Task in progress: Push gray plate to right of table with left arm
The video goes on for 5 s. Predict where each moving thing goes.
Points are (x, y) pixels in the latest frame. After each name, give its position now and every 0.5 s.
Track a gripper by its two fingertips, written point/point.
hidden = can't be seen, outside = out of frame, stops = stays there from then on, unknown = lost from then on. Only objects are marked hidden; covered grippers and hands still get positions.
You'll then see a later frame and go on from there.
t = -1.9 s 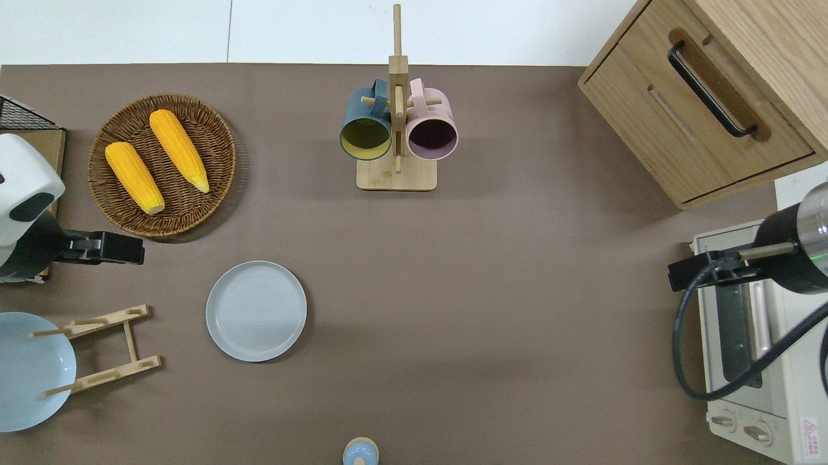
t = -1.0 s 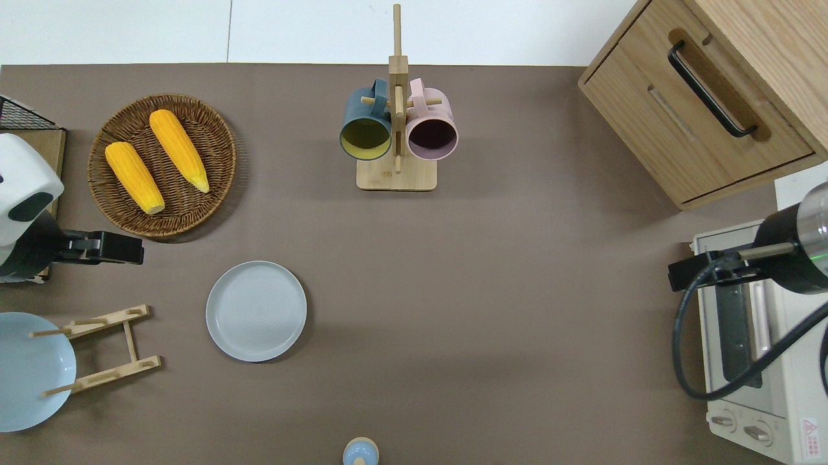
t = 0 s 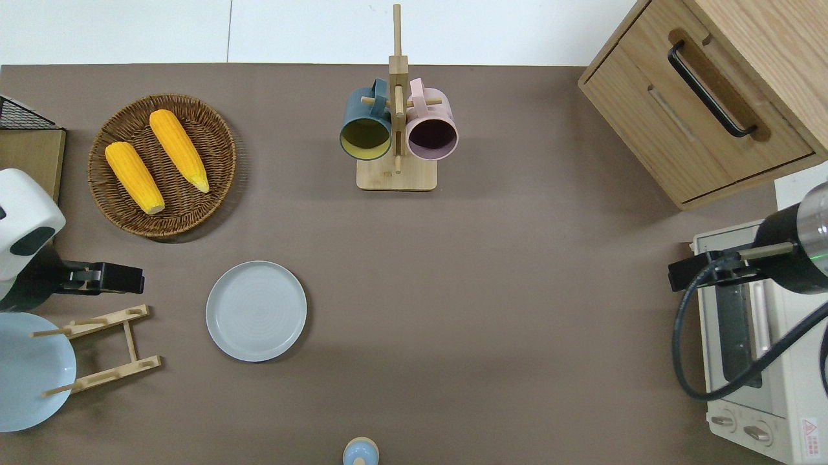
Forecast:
robot's left gripper: (138, 285)/(70, 285) (138, 316)/(69, 317) (142, 337)/(73, 337) (153, 333)/(87, 333) (168, 327)/(106, 327) (184, 323)/(126, 323) (192, 322)/(136, 323) (197, 322)/(142, 323) (207, 317)/(155, 318) (216, 313)/(167, 315) (225, 313)/(178, 315)

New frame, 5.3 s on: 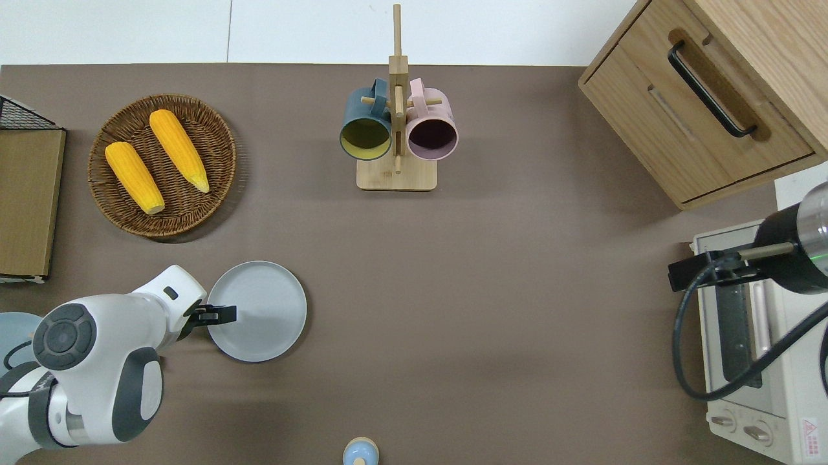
gray plate: (256, 310) (256, 310) (256, 310) (255, 311) (254, 311) (266, 310) (291, 311) (317, 311) (344, 311) (378, 309) (406, 307)
robot's left gripper: (228, 314)/(182, 316) (229, 314)/(184, 316) (226, 315)/(191, 317) (216, 316)/(204, 316) (211, 315)/(210, 315) (217, 315)/(216, 315) (247, 317)/(247, 317) (267, 319)/(267, 319) (293, 322)/(292, 322) (337, 319)/(337, 319) (364, 319)/(363, 320)

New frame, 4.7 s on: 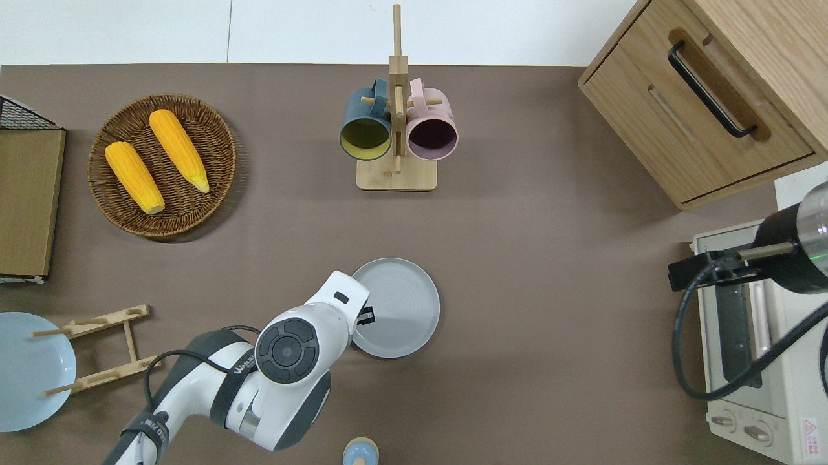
gray plate: (391, 307) (415, 307) (452, 307) (476, 307) (501, 307) (518, 308) (529, 308) stops
robot's left gripper: (345, 319)/(345, 319) (370, 320)/(370, 320) (406, 322)/(406, 323) (435, 325)/(434, 325) (458, 325)/(457, 325) (479, 327)/(478, 327) (488, 327)/(487, 327) (488, 327)/(486, 327) (504, 318)/(468, 332) (507, 316)/(464, 333) (495, 310)/(451, 325)

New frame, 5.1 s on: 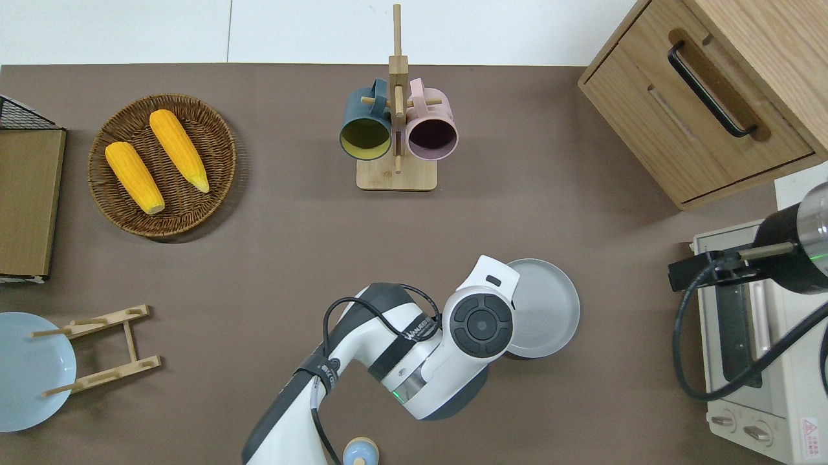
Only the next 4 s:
robot's left gripper: (490, 307)/(445, 320) (456, 299)/(408, 312) (409, 298)/(356, 309) (359, 300)/(302, 307) (285, 298)/(222, 302) (204, 305)/(139, 303) (142, 307)/(76, 302) (92, 305)/(24, 301) (77, 302)/(8, 295)

